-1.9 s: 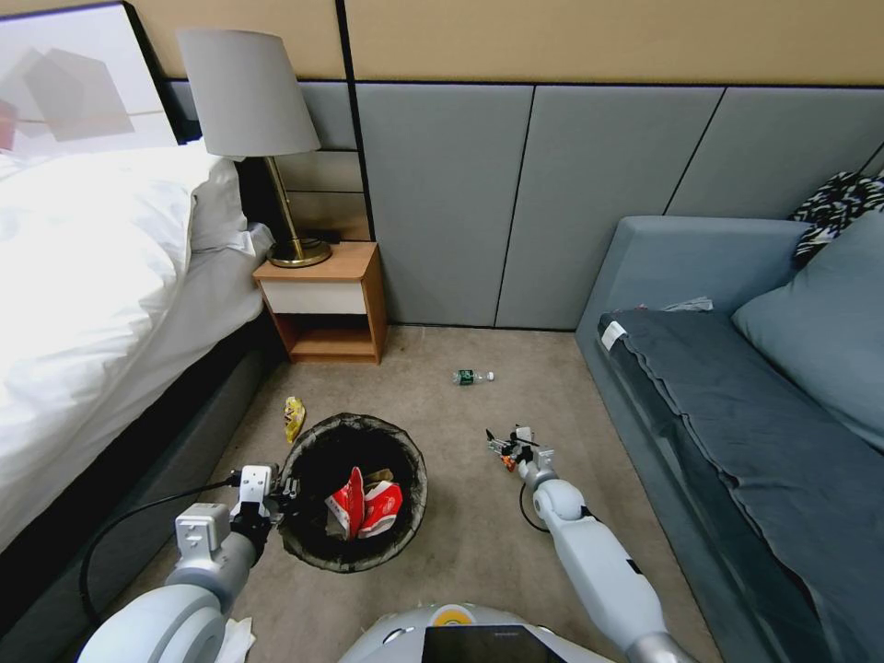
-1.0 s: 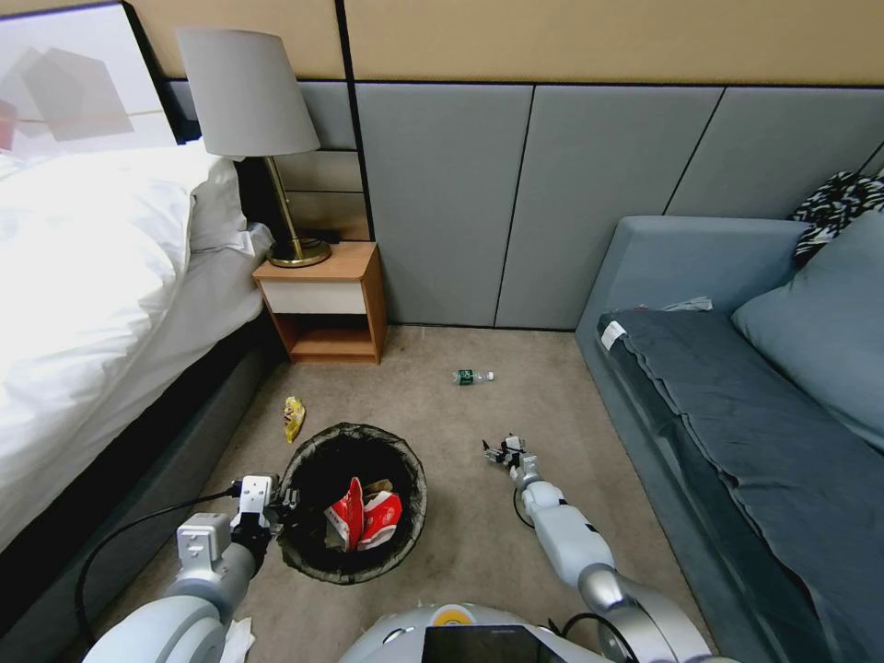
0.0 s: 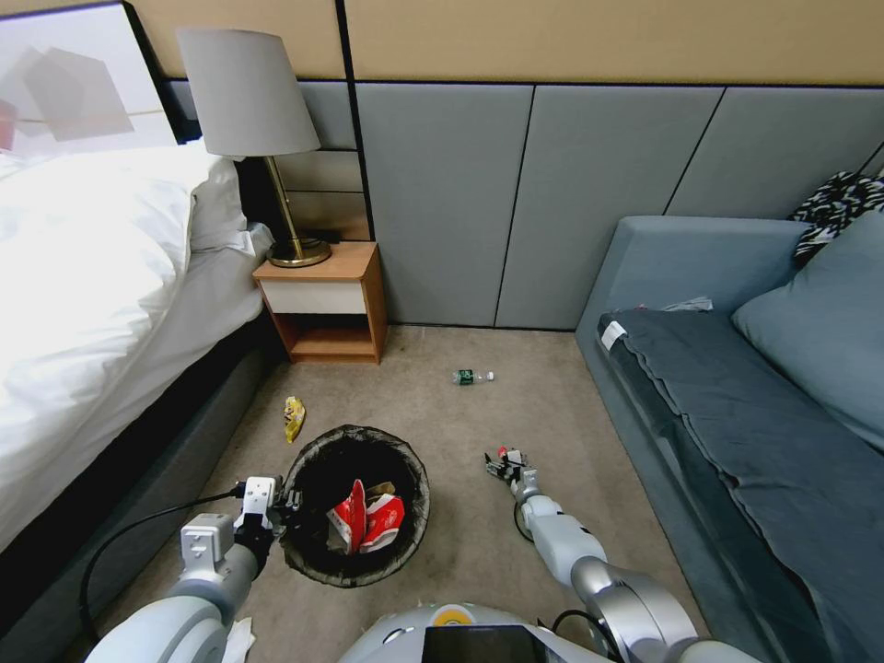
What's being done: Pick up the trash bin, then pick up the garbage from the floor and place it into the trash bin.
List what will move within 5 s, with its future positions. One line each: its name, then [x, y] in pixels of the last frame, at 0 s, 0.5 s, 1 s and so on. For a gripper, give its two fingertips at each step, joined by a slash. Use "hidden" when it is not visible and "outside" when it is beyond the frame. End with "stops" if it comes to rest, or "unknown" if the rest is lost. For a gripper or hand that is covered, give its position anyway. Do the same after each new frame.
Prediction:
small red snack wrapper: [507, 457] [507, 457] [509, 459] [511, 462] [518, 453] [543, 398] [535, 366] [450, 384] [393, 435] [366, 464] [365, 478]
robot's right gripper: [512, 451]/[485, 456] [514, 451]/[487, 456] [512, 452]/[493, 456] [506, 462]/[503, 463] [512, 461]/[512, 462] [539, 396]/[539, 396] [525, 363]/[525, 363] [437, 386]/[437, 386] [376, 444]/[376, 444] [358, 476]/[358, 476] [366, 460]/[348, 485]

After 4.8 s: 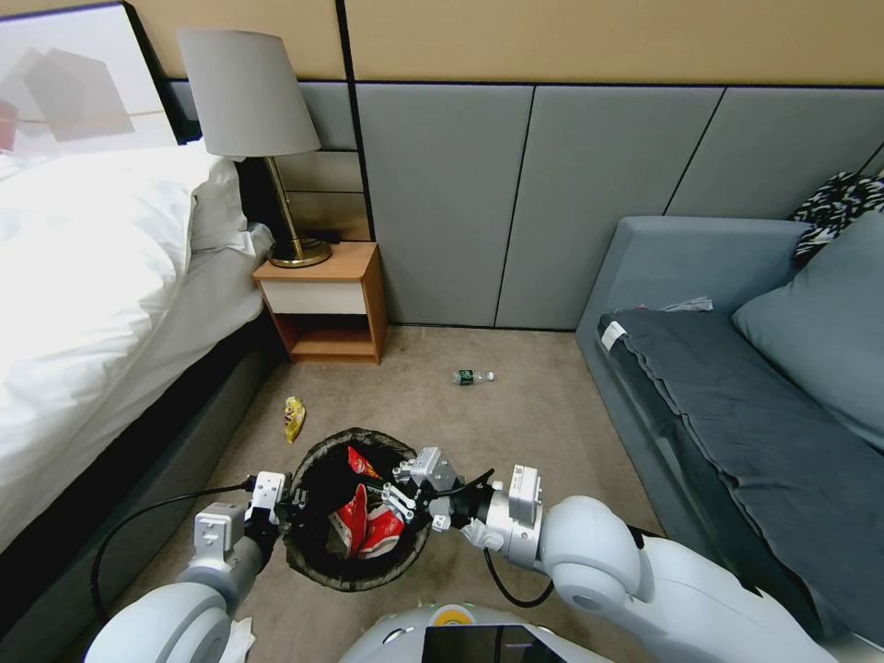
black lined trash bin: [358, 510] [359, 509] [359, 507] [360, 493] [360, 474] stops
small red snack wrapper: [366, 465] [363, 497] [362, 514] [362, 503] [363, 485] stops
plastic bottle with green label: [474, 377] [474, 377] [474, 377] [474, 377] [474, 377] [474, 377] [474, 378] [474, 387] [476, 398] [478, 413] [480, 427]
robot's left gripper: [311, 476]/[312, 477] [312, 476]/[313, 476] [313, 474]/[315, 474] [311, 462]/[312, 462] [312, 445]/[313, 446] stops
robot's right gripper: [361, 468]/[353, 478] [378, 450]/[347, 493] [413, 405]/[370, 455] [545, 345]/[492, 363] [655, 371]/[594, 366] [671, 388]/[607, 378] [662, 388]/[599, 379] [649, 392]/[587, 384] [645, 391]/[582, 384] stops

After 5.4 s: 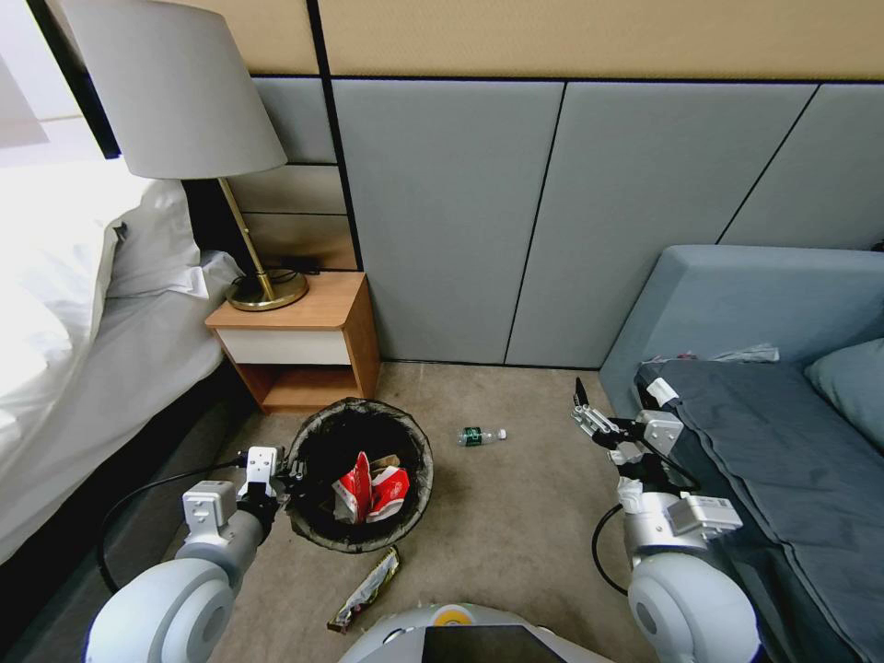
black lined trash bin: [358, 475] [355, 481] [352, 487] [350, 490] [350, 493] [349, 496] stops
small red snack wrapper: [360, 488] [358, 493] [355, 499] [354, 503] [354, 505] [352, 509] stops
robot's left gripper: [309, 448]/[310, 448] [302, 455]/[303, 455] [300, 461]/[301, 461] [301, 463]/[302, 463] [300, 466]/[301, 466] stops
robot's right gripper: [636, 387]/[575, 381] [610, 380]/[558, 378] [564, 386]/[524, 396] [541, 403]/[512, 416] [518, 409]/[495, 424] [500, 416]/[480, 432] [484, 415]/[464, 431] [488, 422]/[468, 436] [496, 432]/[474, 445] stops

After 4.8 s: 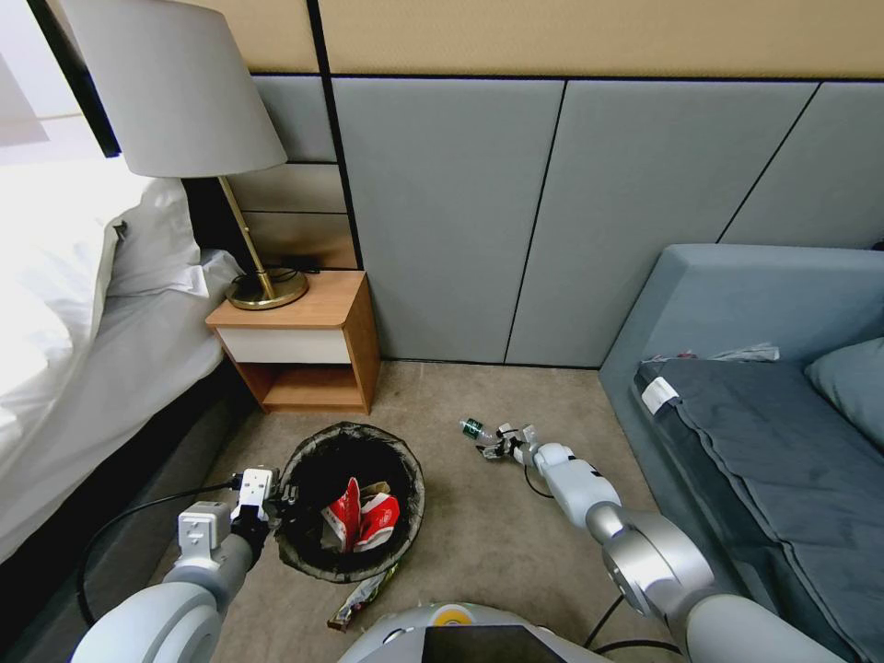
plastic bottle with green label: [479, 434] [479, 434] [480, 433] [481, 432] [481, 432] [481, 432] [481, 428] [482, 427] [502, 383] [515, 335] [458, 336]
robot's right gripper: [497, 437]/[476, 449] [499, 437]/[477, 449] [500, 440]/[479, 452] [497, 442]/[481, 451] [497, 438]/[481, 447] [494, 440]/[482, 447] [492, 444]/[485, 448] [494, 443]/[487, 446] [512, 396]/[504, 400] [534, 354]/[524, 360] [479, 360]/[468, 370]

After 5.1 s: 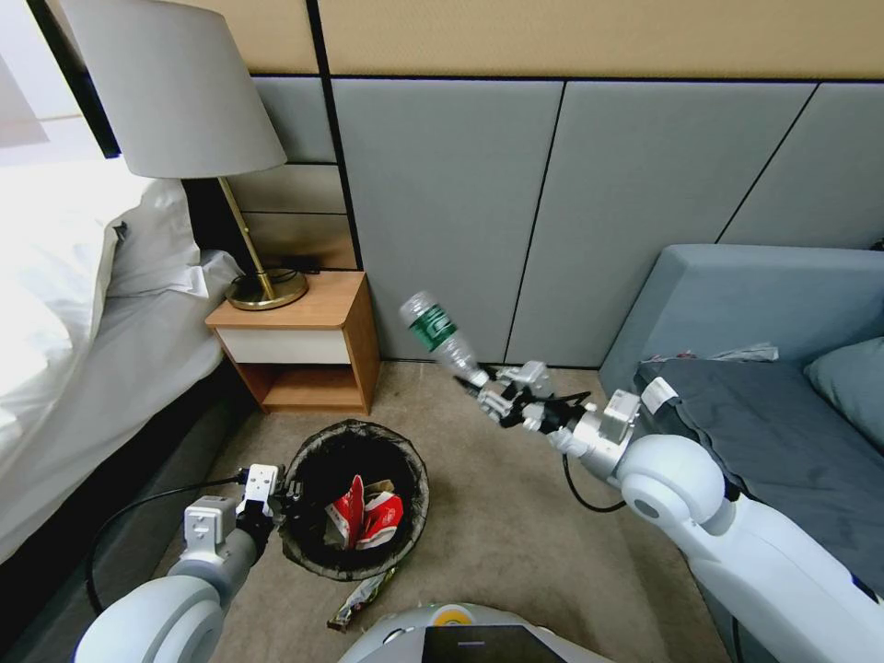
black lined trash bin: [354, 500] [353, 499] [352, 498] [353, 496] [354, 494] [354, 494] [355, 493] [356, 488] [356, 483] [356, 476] [357, 470]
small red snack wrapper: [356, 511] [356, 510] [355, 509] [355, 507] [355, 506] [356, 506] [356, 507] [356, 503] [355, 499] [354, 492] [355, 486]
plastic bottle with green label: [443, 338] [404, 384] [364, 430] [354, 447] [351, 456] [368, 479] [380, 485] [375, 487] [370, 489] [369, 482] [370, 477]
robot's left gripper: [306, 468]/[307, 468] [305, 467]/[306, 467] [305, 465]/[306, 465] [306, 464]/[307, 464] [306, 463]/[307, 463] [307, 462]/[308, 462] [307, 462]/[308, 462] [305, 460]/[307, 460] [306, 454]/[307, 454] [301, 449]/[302, 449] [307, 441]/[308, 441]
robot's right gripper: [466, 370]/[454, 381] [410, 418]/[400, 436] [400, 456]/[391, 475] [394, 466]/[384, 486] [396, 460]/[381, 492] [406, 439]/[376, 502] [411, 426]/[377, 490] [512, 352]/[464, 378] [639, 367]/[573, 377] [645, 391]/[577, 394] [648, 394]/[579, 395]

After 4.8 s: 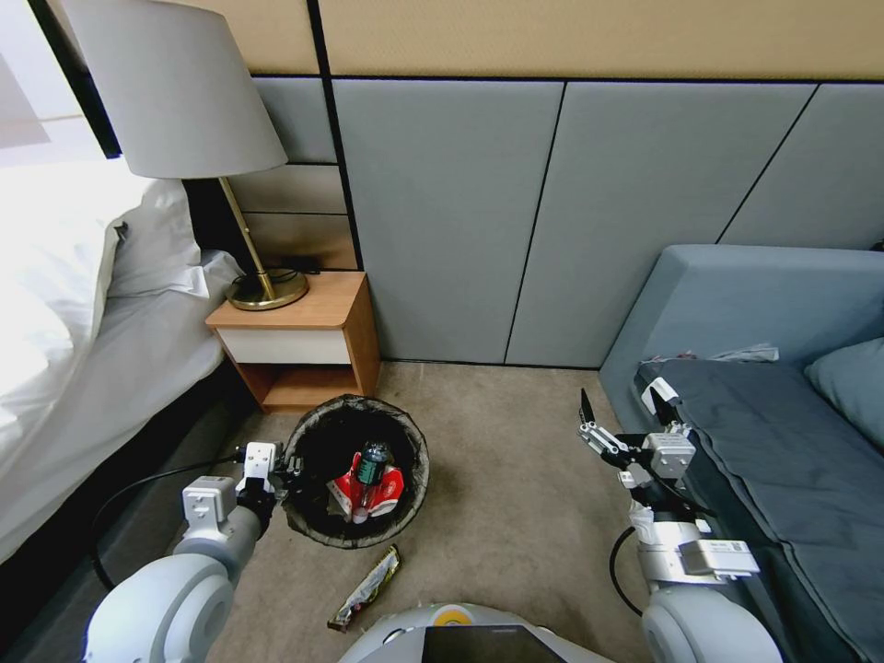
black lined trash bin: [355, 471] [359, 470] [359, 472] [359, 475] [359, 475] [359, 475] [356, 477] stops
small red snack wrapper: [354, 488] [358, 485] [359, 488] [359, 490] [359, 490] [359, 490] [356, 493] stops
plastic bottle with green label: [369, 478] [373, 477] [374, 479] [374, 483] [374, 483] [374, 483] [370, 486] stops
robot's left gripper: [305, 443]/[307, 443] [309, 440]/[311, 441] [311, 443]/[312, 443] [310, 445]/[311, 445] [310, 446]/[311, 446] [309, 447]/[311, 447] [306, 450]/[307, 450] [302, 450]/[303, 451] [304, 461]/[305, 461] [304, 458]/[305, 458] [303, 454]/[304, 454]
robot's right gripper: [649, 392]/[580, 394] [649, 397]/[580, 396] [640, 401]/[574, 400] [639, 402]/[573, 401] [634, 405]/[570, 404] [630, 408]/[567, 406] [640, 405]/[576, 404] [656, 412]/[596, 415] [647, 425]/[590, 429] [636, 428]/[579, 429] [631, 427]/[575, 428]

